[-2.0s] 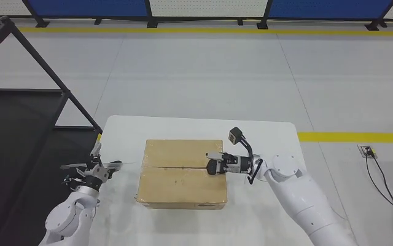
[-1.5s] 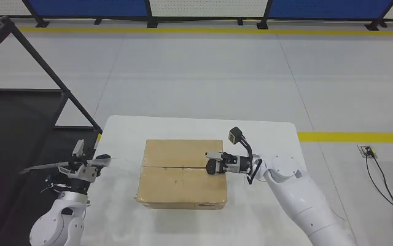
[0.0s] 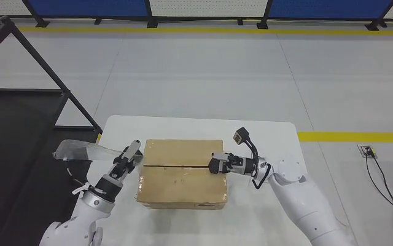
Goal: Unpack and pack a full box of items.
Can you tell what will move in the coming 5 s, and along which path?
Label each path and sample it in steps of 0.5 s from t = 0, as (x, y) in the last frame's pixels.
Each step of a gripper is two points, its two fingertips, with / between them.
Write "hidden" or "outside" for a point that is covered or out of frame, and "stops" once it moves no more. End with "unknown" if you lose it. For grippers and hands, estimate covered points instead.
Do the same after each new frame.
clear tape strip: (93, 153) (131, 153) (172, 171) (171, 180) (169, 180) stops
robot's left gripper: (136, 150)/(137, 142) (153, 151)/(168, 145) (163, 150)/(183, 145) (158, 144)/(172, 137) (89, 158)/(81, 148) (95, 170)/(87, 161) (103, 166)/(98, 156) (100, 167)/(94, 157) (102, 167)/(97, 157) stops
robot's right gripper: (214, 154)/(210, 165) (218, 152)/(213, 164) (226, 152)/(218, 162) (233, 156)/(222, 161) (221, 169)/(219, 156) (199, 209)/(206, 179) (194, 241)/(200, 197) outside/(188, 217) outside/(182, 217) (158, 239)/(174, 212) (161, 219)/(161, 219)

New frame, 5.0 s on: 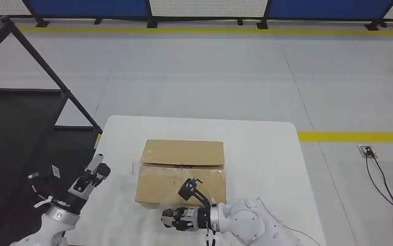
clear tape strip: (168, 180) (167, 179) (162, 177) (156, 176) (151, 175) (149, 175) (151, 172) (157, 169) (158, 169) (157, 169) (157, 172)
robot's left gripper: (104, 165)/(100, 155) (109, 168)/(107, 158) (111, 170)/(108, 160) (115, 173)/(110, 164) (123, 174)/(120, 165) (117, 174)/(111, 166) (107, 174)/(100, 169) (109, 170)/(127, 174) (128, 168)/(134, 169) (126, 167)/(127, 167) (122, 169)/(122, 169)
robot's right gripper: (161, 219)/(161, 219) (164, 203)/(164, 203) (155, 188)/(155, 188) (143, 184)/(143, 184) (140, 183)/(140, 183) (137, 189)/(138, 189) (148, 171)/(148, 171) (162, 164)/(162, 164) (165, 166)/(165, 166) (167, 166)/(167, 165) (172, 166)/(172, 166)

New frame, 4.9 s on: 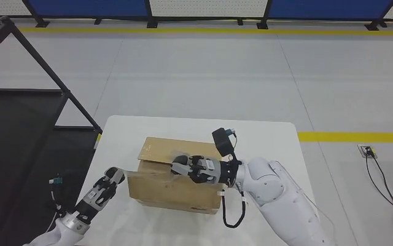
clear tape strip: (157, 172) (157, 174) (157, 176) (157, 179) (156, 182) (154, 182) (153, 175) (156, 167) (161, 159) (164, 158) (166, 160)
robot's left gripper: (122, 168)/(122, 168) (120, 170)/(120, 170) (117, 174)/(117, 174) (118, 179)/(118, 179) (116, 182)/(116, 182) (113, 186)/(114, 186) (108, 184)/(108, 184) (109, 174)/(109, 174) (109, 170)/(109, 170) (116, 164)/(116, 164) (117, 163)/(117, 163)
robot's right gripper: (171, 165)/(171, 165) (175, 166)/(175, 165) (178, 167)/(178, 167) (177, 174)/(177, 173) (177, 175)/(177, 174) (181, 173)/(181, 172) (185, 172)/(185, 172) (202, 161)/(202, 160) (204, 159)/(204, 158) (216, 159)/(216, 159) (216, 159)/(216, 159)

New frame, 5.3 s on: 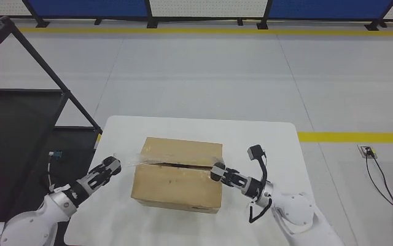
clear tape strip: (168, 161) (170, 163) (173, 165) (174, 165) (174, 165) (174, 165) (173, 165) (173, 166) (172, 166) (174, 167) (176, 166)
robot's left gripper: (120, 160)/(120, 160) (124, 158)/(124, 158) (129, 160)/(129, 160) (131, 161)/(131, 161) (132, 159)/(133, 159) (125, 160)/(135, 157) (124, 159)/(133, 157) (122, 158)/(130, 156) (124, 157)/(128, 156) (127, 158)/(127, 158) (130, 160)/(130, 160)
robot's right gripper: (211, 167)/(211, 167) (210, 179)/(210, 179) (210, 178)/(210, 178) (210, 180)/(210, 181) (210, 181)/(210, 182) (209, 179)/(209, 180) (212, 176)/(212, 177) (214, 175)/(214, 175) (218, 173)/(218, 174) (216, 180)/(216, 180) (224, 170)/(223, 182)

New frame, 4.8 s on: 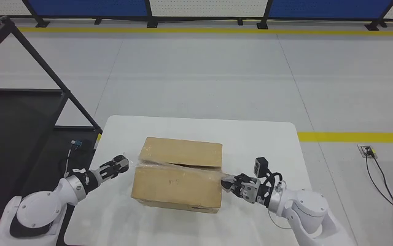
robot's right gripper: (221, 177)/(221, 177) (236, 159)/(230, 188) (242, 159)/(240, 174) (237, 175)/(240, 190) (227, 174)/(230, 182) (227, 183)/(227, 183) (227, 182)/(227, 182) (236, 168)/(236, 169) (235, 162)/(235, 162) (231, 159)/(231, 159) (232, 161)/(232, 161)

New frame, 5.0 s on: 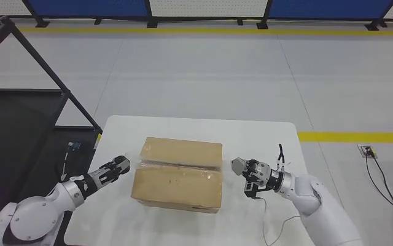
robot's left gripper: (130, 160)/(130, 160) (130, 161)/(130, 161) (130, 161)/(130, 161) (130, 159)/(130, 159) (127, 161)/(127, 161) (127, 162)/(127, 162) (125, 163)/(129, 160) (122, 161)/(128, 157) (128, 162)/(131, 161) (140, 157)/(141, 157) (143, 154)/(143, 153)

